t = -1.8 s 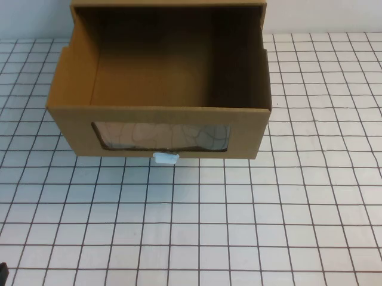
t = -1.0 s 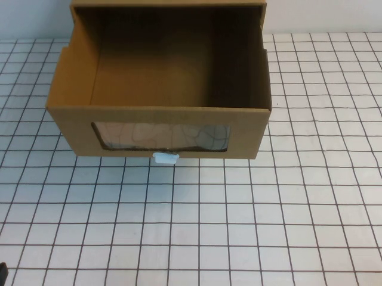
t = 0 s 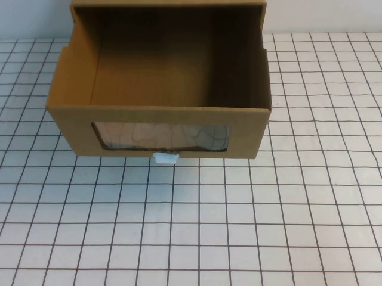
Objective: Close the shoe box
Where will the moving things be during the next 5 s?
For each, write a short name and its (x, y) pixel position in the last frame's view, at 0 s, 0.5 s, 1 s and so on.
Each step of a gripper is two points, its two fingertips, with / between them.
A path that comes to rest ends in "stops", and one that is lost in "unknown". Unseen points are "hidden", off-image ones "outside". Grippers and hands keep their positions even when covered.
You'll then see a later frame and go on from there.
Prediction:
brown cardboard shoe box drawer: (160, 87) (160, 87) (160, 87) (160, 87) (160, 87) (160, 87) (160, 87) (160, 87) (160, 87) (159, 83) (169, 61)
robot's right gripper: outside outside outside outside outside outside (362, 26)/(362, 26) (194, 145)/(194, 145) (126, 193)/(126, 193) (138, 159)/(138, 159) (148, 100)/(148, 100)

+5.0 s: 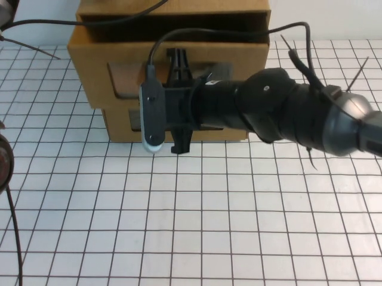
brown cardboard shoe box drawer: (169, 61) (173, 52) (173, 49) (173, 46) (172, 43) (172, 43) stops
robot's right gripper: (148, 100)/(148, 100) (152, 90)/(152, 90) (158, 82)/(158, 82) (147, 78)/(147, 78) (133, 59)/(133, 59) (171, 47)/(171, 47) (155, 25)/(155, 25) outside outside outside outside

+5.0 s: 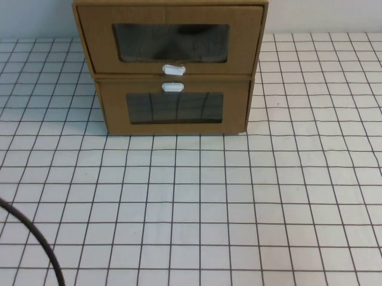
robot's left gripper: outside outside outside outside (7, 253)/(7, 253) stops

